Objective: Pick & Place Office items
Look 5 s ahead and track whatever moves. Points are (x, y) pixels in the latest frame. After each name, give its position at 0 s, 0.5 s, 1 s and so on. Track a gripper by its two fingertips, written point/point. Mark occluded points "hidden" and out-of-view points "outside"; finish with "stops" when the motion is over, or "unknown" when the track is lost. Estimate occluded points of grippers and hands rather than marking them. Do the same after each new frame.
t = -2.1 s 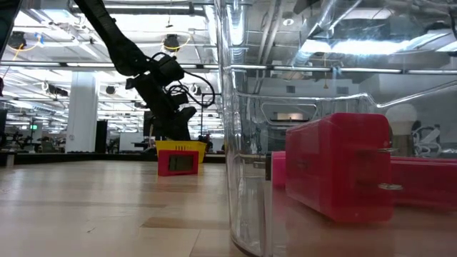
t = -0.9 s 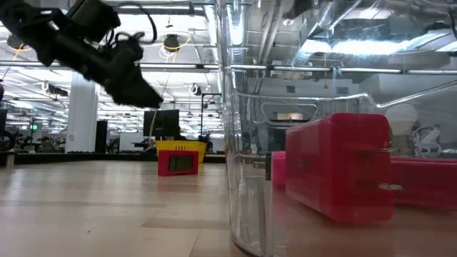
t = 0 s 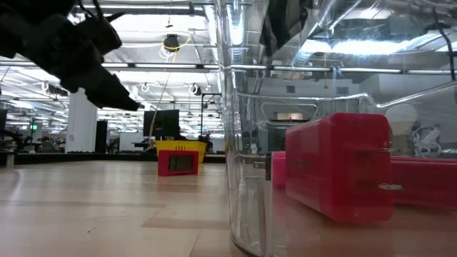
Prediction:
red digital clock: (178, 163) (178, 163) (178, 163) (178, 163) (178, 163) (180, 151) (193, 106) (178, 107) (191, 124) (182, 136) (181, 143)
robot's left gripper: (140, 107)/(132, 96) (146, 128)/(139, 125) (168, 132)/(170, 130) (169, 139)/(176, 137) (166, 156)/(174, 155) (167, 159)/(169, 159) (185, 96)/(187, 94) (168, 105)/(170, 104) (184, 120)/(186, 120) (175, 133)/(177, 133) (176, 129)/(179, 129)
robot's right gripper: (262, 45)/(267, 56) (264, 12)/(269, 29) (276, 0)/(279, 18) outside/(288, 8) outside outside outside outside outside outside outside

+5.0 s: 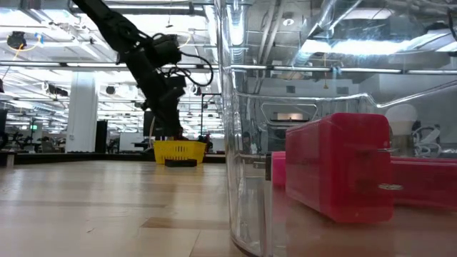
flat black eraser: (181, 163) (181, 163) (181, 163) (181, 163) (181, 163) (181, 163) (181, 163) (187, 152) (194, 136) (190, 136) (187, 136)
robot's left gripper: (176, 129)/(179, 129) (154, 132)/(158, 128) (158, 137)/(164, 130) (166, 151)/(175, 151) (167, 156)/(176, 155) (167, 159)/(176, 157) (167, 168)/(175, 168) (172, 163)/(176, 161) (188, 125)/(190, 121) (176, 115)/(181, 112) (175, 137)/(180, 136)

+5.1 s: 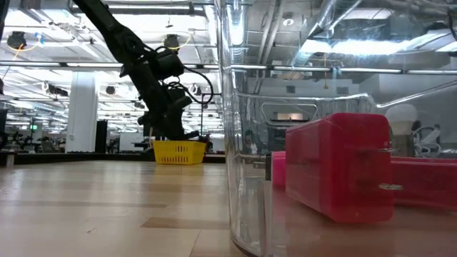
robot's left gripper: (177, 139)/(182, 138) (176, 140)/(182, 139) (176, 140)/(185, 138) (191, 100)/(195, 94) (198, 30)/(200, 15) (198, 32)/(199, 17) (195, 23)/(196, 7) (189, 15)/outside (189, 18)/(189, 1) (189, 16)/outside (188, 21)/(187, 5)
robot's right gripper: outside outside outside (365, 3)/(363, 6) (396, 108)/(387, 94) (311, 46)/(319, 49) (313, 42)/(334, 57) (358, 115)/(377, 108) (384, 136)/(366, 124) (369, 160)/(351, 152) (350, 167)/(333, 161)

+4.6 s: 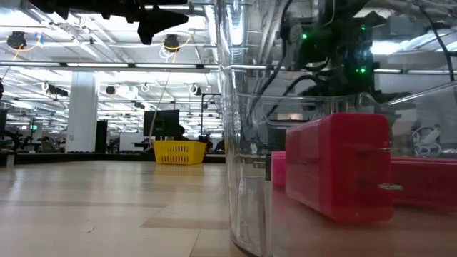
robot's left gripper: (189, 17)/(188, 0) (188, 21)/(187, 5) (188, 21)/(187, 5) (187, 29)/(187, 14) (181, 52)/(184, 43) (175, 32)/(179, 29) (180, 16)/(188, 23) (185, 11)/(192, 18) outside stops
robot's right gripper: (367, 162)/(348, 154) (350, 169)/(334, 163) (354, 177)/(338, 171) (336, 170)/(331, 168) (266, 46)/(268, 53) outside outside outside outside outside outside

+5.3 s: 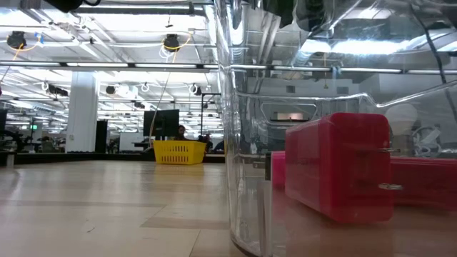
small red box: hidden hidden hidden hidden (177, 13) (188, 37) (192, 70) (190, 99) (188, 128) (188, 135) hidden
robot's left gripper: outside outside outside outside (161, 19)/(164, 21) (183, 44)/(186, 44) (179, 77)/(181, 76) (181, 121)/(183, 121) (181, 130)/(184, 129) (182, 131)/(185, 130) (189, 146)/(192, 145)
robot's right gripper: outside outside outside outside outside/(212, 0) outside outside outside outside outside outside

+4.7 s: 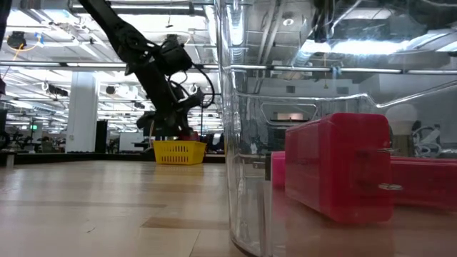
robot's left gripper: (184, 136)/(187, 134) (190, 145)/(196, 143) (199, 96)/(206, 91) (184, 74)/(187, 66) (187, 49)/(195, 37) (178, 40)/(184, 29) (175, 30)/(180, 18) stops
robot's right gripper: outside outside (282, 23)/(281, 31) (300, 64)/(303, 70) (285, 87)/(307, 93) (288, 124)/(318, 127) (273, 123)/(303, 129) (283, 152)/(315, 153) (283, 161)/(315, 161) (282, 163)/(314, 164) (285, 173)/(312, 173)

